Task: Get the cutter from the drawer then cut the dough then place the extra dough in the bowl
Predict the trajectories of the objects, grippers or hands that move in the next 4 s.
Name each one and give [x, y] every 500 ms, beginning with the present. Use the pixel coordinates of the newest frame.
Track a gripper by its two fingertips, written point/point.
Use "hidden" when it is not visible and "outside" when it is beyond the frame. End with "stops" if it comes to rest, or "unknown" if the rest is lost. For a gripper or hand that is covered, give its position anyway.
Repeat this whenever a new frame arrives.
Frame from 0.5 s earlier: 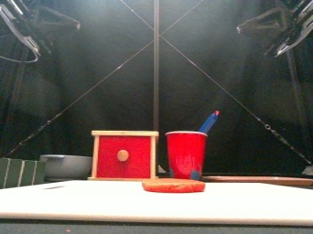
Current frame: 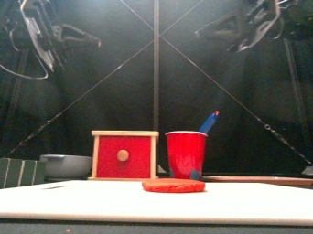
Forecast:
robot's left gripper: [93, 43]/[93, 43] [100, 91]/[101, 89] [98, 104]/[103, 90] [102, 128]/[113, 105] [102, 155]/[120, 134] [111, 156]/[128, 136] [110, 158]/[128, 138] [111, 159]/[129, 139] [113, 157]/[127, 141]
robot's right gripper: [200, 36]/[200, 36] [140, 88]/[140, 88] [119, 126]/[119, 126] [119, 130]/[119, 130] [118, 130]/[118, 130] stops

